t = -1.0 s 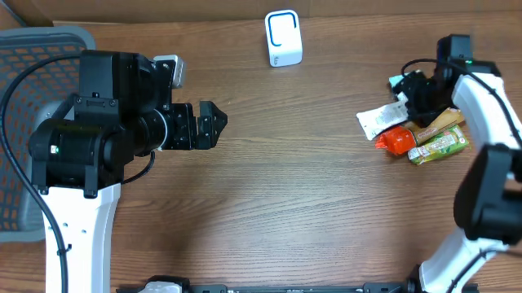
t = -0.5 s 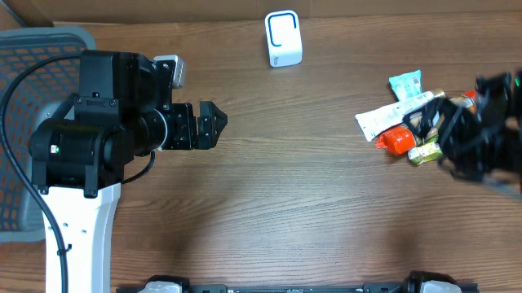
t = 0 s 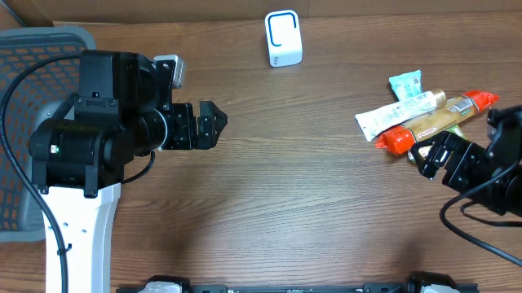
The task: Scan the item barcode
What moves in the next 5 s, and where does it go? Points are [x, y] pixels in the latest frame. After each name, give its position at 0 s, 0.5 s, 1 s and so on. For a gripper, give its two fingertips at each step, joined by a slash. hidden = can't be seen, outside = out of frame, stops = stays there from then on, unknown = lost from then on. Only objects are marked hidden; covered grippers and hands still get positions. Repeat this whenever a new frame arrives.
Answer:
robot's left gripper: [176, 121]/[223, 120] [176, 121]/[223, 120] [176, 121]/[223, 120] [176, 121]/[223, 120] [176, 121]/[223, 120] [176, 121]/[223, 120] [167, 108]/[215, 109] [165, 117]/[214, 134] [179, 158]/[221, 176] [180, 166]/[221, 182] [180, 166]/[221, 182]
robot's right gripper: [411, 150]/[454, 171] [379, 145]/[427, 127] [362, 170]/[407, 147] [359, 181]/[401, 161] stops

